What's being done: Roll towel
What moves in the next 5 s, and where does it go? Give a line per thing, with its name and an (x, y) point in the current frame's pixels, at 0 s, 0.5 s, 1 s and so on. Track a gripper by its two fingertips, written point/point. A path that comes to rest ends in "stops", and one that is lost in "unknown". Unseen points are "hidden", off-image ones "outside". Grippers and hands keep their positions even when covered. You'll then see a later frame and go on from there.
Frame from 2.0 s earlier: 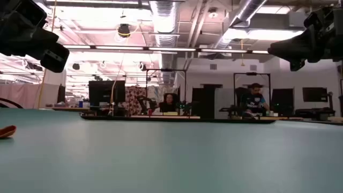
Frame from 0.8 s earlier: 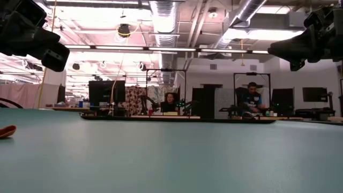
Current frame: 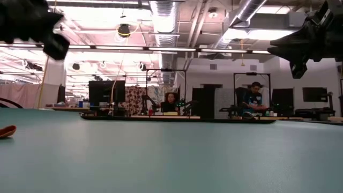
orange towel: (6, 132) (6, 132) (6, 132) (6, 132) (6, 132) (103, 88) (204, 49) (149, 90) (146, 90) (144, 89) (143, 88)
left gripper: (64, 15)/(61, 18) (50, 42)/(51, 42) (5, 47)/(5, 44) outside outside outside outside (152, 29)/(156, 29) (149, 30)/(153, 29) (148, 28)/(151, 26) (148, 27)/(152, 26)
right gripper: (270, 42)/(267, 50) (270, 44)/(267, 51) (271, 44)/(268, 52) (271, 44)/(268, 52) (271, 43)/(268, 51) (270, 30)/(267, 38) (258, 42)/(255, 49) (225, 56)/(223, 60) (170, 77)/(168, 82) (153, 84)/(150, 92) (146, 81)/(147, 92)

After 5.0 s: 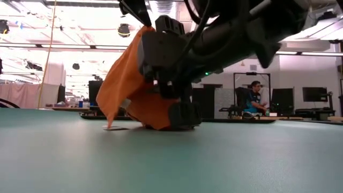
orange towel: (143, 88) (144, 88) (144, 88) (143, 88) (144, 87) (154, 80) (157, 70) (153, 66) (155, 65) (152, 68) (147, 72)
left gripper: (148, 27)/(152, 26) (151, 27)/(154, 25) (151, 26)/(154, 25) (152, 26)/(155, 25) (153, 26)/(156, 24) (159, 17)/(162, 15) (160, 4)/(163, 3) outside outside outside outside
right gripper: (146, 80)/(147, 92) (138, 78)/(140, 90) (137, 86)/(140, 97) (140, 91)/(145, 102) (148, 97)/(150, 101) (149, 106)/(149, 111) (154, 98)/(155, 102) (139, 80)/(156, 84) (135, 73)/(154, 76) (136, 59)/(151, 62) (139, 43)/(146, 46)

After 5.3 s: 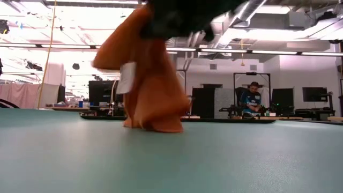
orange towel: (145, 74) (167, 79) (195, 89) (193, 90) (192, 90) (193, 90) (192, 85) (184, 75) (177, 64) (186, 61) (199, 73)
left gripper: outside (125, 47)/(128, 45) (143, 62)/(145, 58) (168, 79)/(168, 67) (189, 93)/(186, 76) (182, 94)/(182, 85) (151, 83)/(155, 80) (123, 51)/(128, 48) (108, 15)/(113, 13) (108, 7)/(112, 5) (120, 12)/(124, 10)
right gripper: (140, 33)/(144, 36) outside (195, 3)/(196, 6) (192, 7)/(195, 12) (191, 11)/(194, 16) (191, 9)/(194, 14) (199, 5)/(202, 9) (210, 1)/(213, 4) (218, 0)/(221, 2) outside outside

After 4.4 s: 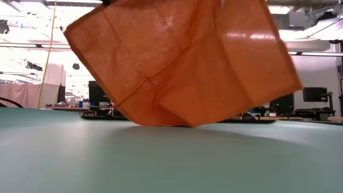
orange towel: (183, 59) (197, 70) (210, 82) (223, 93) (218, 93) (213, 93) (206, 92) (199, 91) (182, 90) (154, 90) (133, 91)
left gripper: (105, 6)/(109, 4) (118, 11)/(122, 9) (130, 16)/(134, 13) (143, 20)/(147, 18) (174, 32)/(178, 28) (186, 43)/(188, 38) (192, 52)/(194, 48) (186, 54)/(189, 51) (156, 37)/(160, 34) (127, 18)/(131, 16) (112, 12)/(115, 10)
right gripper: outside outside outside (230, 0)/(233, 2) (221, 0)/(224, 0) outside outside outside (218, 19)/(223, 22) (229, 54)/(235, 56) (221, 93)/(230, 93)

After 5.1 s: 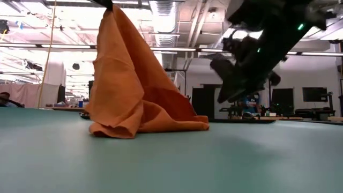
orange towel: (132, 90) (116, 88) (116, 88) (117, 89) (133, 94) (147, 99) (146, 109) (143, 116) (143, 116) (139, 110) (136, 103)
left gripper: (109, 10)/(113, 8) (105, 6)/(108, 4) (105, 6)/(108, 4) (105, 7)/(108, 5) (97, 35)/(100, 33) (77, 87)/(81, 84) (94, 75)/(97, 71) (117, 81)/(126, 74) (121, 94)/(132, 86) (119, 80)/(129, 75) (115, 62)/(123, 59)
right gripper: (218, 102)/(229, 102) (181, 103)/(185, 109) (174, 99)/(177, 103) (167, 96)/(171, 99) (185, 79)/(188, 82) (198, 66)/(201, 69) (196, 92)/(199, 94) (194, 110)/(197, 112) (193, 111)/(196, 113) (194, 111)/(198, 114) (196, 112)/(200, 114)

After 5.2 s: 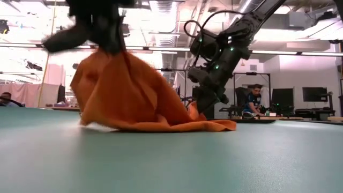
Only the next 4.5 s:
orange towel: (134, 100) (163, 71) (168, 82) (168, 116) (162, 120) (161, 125) (161, 125) (162, 125) (163, 124) (160, 122)
left gripper: (114, 55)/(121, 53) outside (87, 26)/(92, 24) (94, 91)/(98, 88) (105, 82)/(110, 80) (149, 89)/(158, 82) (170, 114)/(176, 109) (156, 115)/(161, 112) (144, 111)/(149, 110) (146, 90)/(149, 88)
right gripper: (197, 112)/(200, 114) (232, 45)/(235, 48) (241, 55)/(244, 58) (229, 103)/(233, 104) (225, 115)/(229, 116) (221, 113)/(224, 114) (220, 113)/(224, 114) (217, 112)/(221, 114) (215, 111)/(219, 113) (214, 108)/(217, 109)

